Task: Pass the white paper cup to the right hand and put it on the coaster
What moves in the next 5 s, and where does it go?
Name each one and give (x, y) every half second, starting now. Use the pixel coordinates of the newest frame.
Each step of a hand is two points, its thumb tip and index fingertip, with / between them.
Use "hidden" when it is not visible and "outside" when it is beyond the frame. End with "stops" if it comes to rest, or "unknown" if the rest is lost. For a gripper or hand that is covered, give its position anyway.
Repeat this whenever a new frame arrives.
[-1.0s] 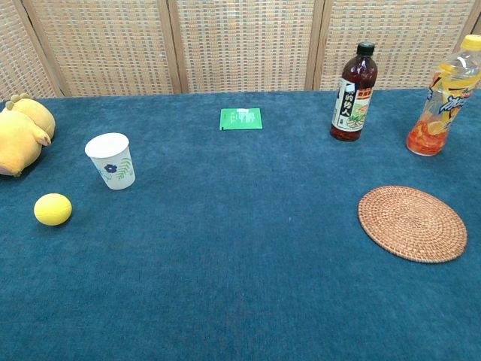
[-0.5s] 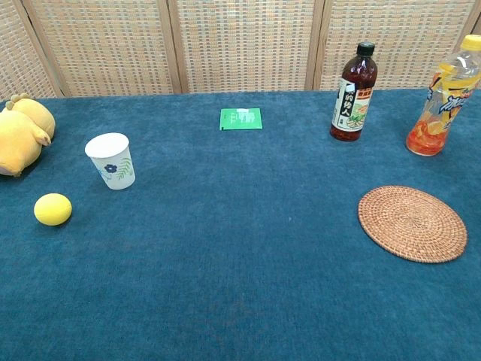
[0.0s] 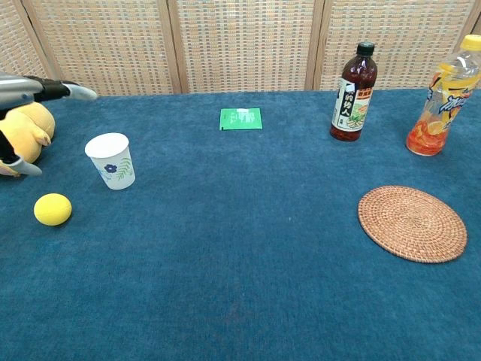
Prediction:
white floral paper cup: (112, 161) (112, 161) (115, 154) (160, 156) (253, 184) (287, 201) (289, 205) stops
left robot hand: (40, 172)/(96, 96) (85, 174)/(132, 114) (102, 162)/(129, 123) (150, 164)/(173, 133) (240, 195)/(272, 167) (262, 207)/(324, 155) (160, 156)/(217, 79) (0, 139)/(18, 59) outside outside outside
right robot hand: outside outside outside outside outside outside outside outside (416, 212)/(346, 132) (331, 227)/(263, 158) (307, 232)/(261, 182)

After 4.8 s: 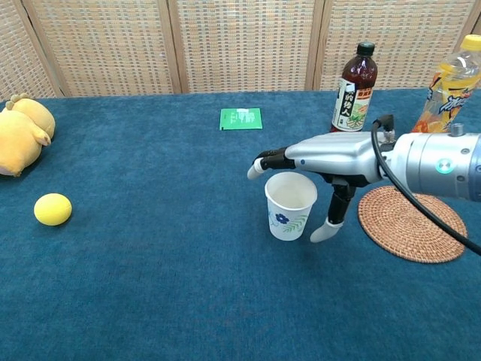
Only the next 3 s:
white floral paper cup: (289, 205) (295, 206) (384, 193) (420, 190) (416, 194) stops
right robot hand: (312, 239)/(250, 177) (301, 220)/(279, 190) (389, 206)/(365, 177) (426, 204)/(400, 176) (430, 207)/(387, 164) outside outside

